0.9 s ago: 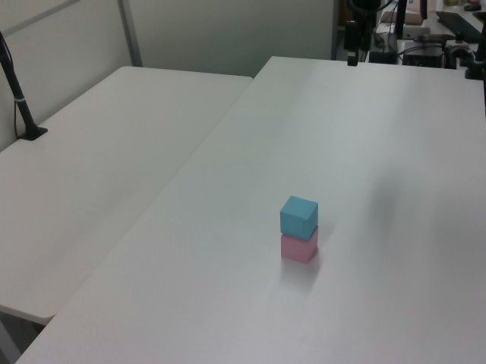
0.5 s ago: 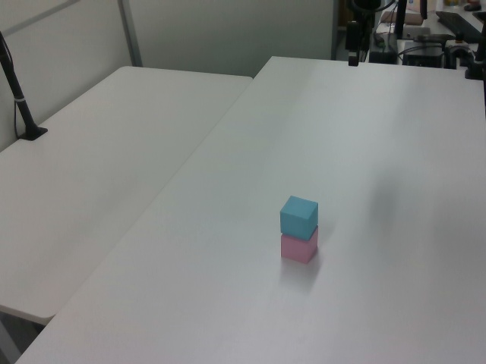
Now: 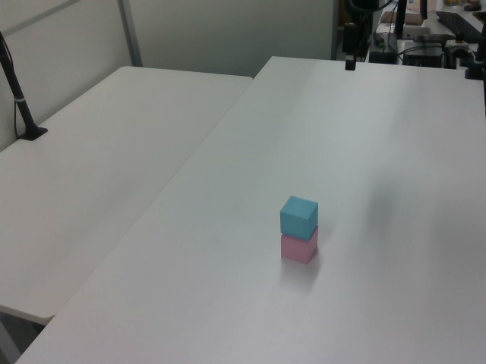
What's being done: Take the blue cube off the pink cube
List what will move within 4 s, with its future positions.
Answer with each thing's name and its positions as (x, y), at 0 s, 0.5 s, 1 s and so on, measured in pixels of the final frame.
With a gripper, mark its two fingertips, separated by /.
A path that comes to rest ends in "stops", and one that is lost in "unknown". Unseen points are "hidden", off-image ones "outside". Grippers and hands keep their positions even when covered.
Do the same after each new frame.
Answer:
blue cube: (299, 218) (299, 218) (299, 218) (299, 218) (299, 217) (296, 205) (297, 165) (301, 177) (301, 177)
gripper: (362, 58)/(351, 71) (347, 97)/(331, 112) (325, 174)/(310, 198) (313, 199)/(297, 225) (312, 201)/(297, 227) (306, 200)/(298, 217) (308, 159)/(301, 172) (308, 152)/(297, 172) (334, 100)/(322, 119)

